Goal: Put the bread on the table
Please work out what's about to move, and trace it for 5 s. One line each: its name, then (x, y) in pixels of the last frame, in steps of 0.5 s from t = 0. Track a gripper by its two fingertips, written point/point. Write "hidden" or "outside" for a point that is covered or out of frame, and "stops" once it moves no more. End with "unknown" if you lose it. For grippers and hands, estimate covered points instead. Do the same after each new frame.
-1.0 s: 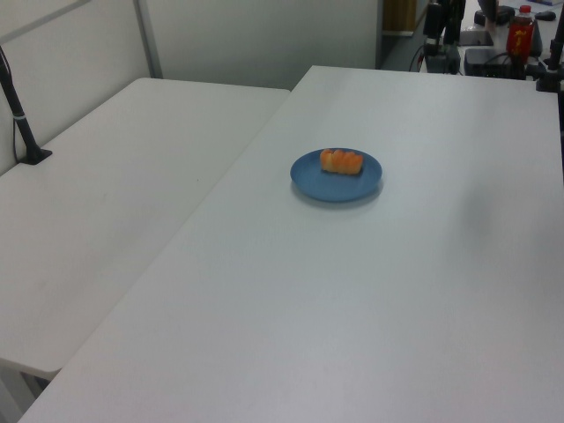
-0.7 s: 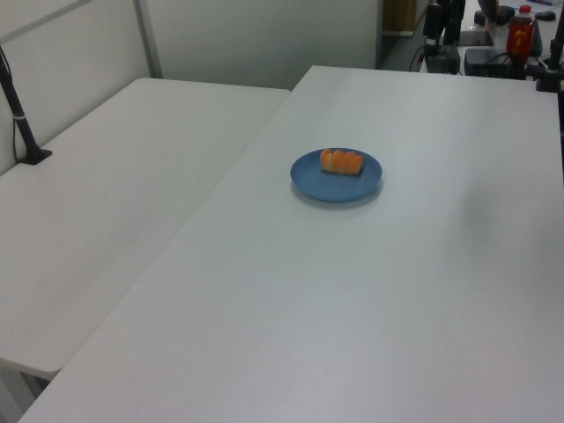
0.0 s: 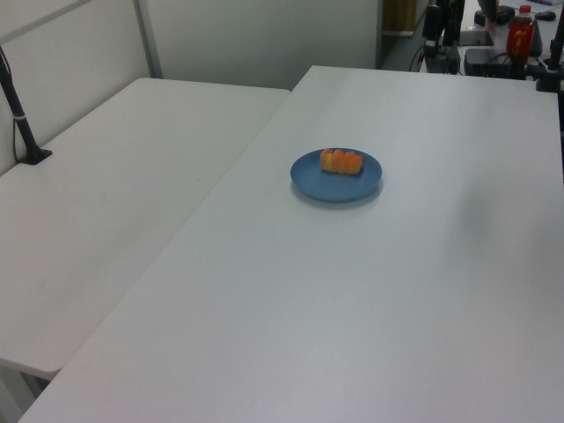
orange bread roll: (342, 161) (342, 161) (342, 161) (342, 161) (342, 161) (342, 161) (340, 164) (338, 165) (332, 141) (359, 89) (383, 71)
gripper: (447, 45)/(431, 57) (447, 45)/(431, 57) (446, 47)/(430, 59) (403, 86)/(388, 100) (366, 118)/(351, 133) (351, 141)/(336, 157) (345, 158)/(334, 172) (339, 165)/(337, 168) (332, 141)/(330, 143) (360, 90)/(359, 92) (385, 71)/(384, 72)

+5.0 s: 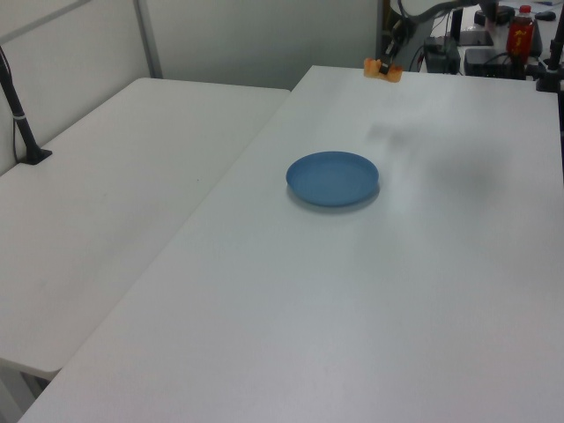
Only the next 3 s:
orange bread roll: (382, 71) (386, 84) (375, 100) (374, 108) stops
gripper: (385, 70)/(383, 72) (388, 83)/(387, 85) (376, 100)/(375, 102) (375, 108)/(373, 110) (382, 102)/(369, 116) (383, 96)/(367, 112) (383, 61)/(362, 71)

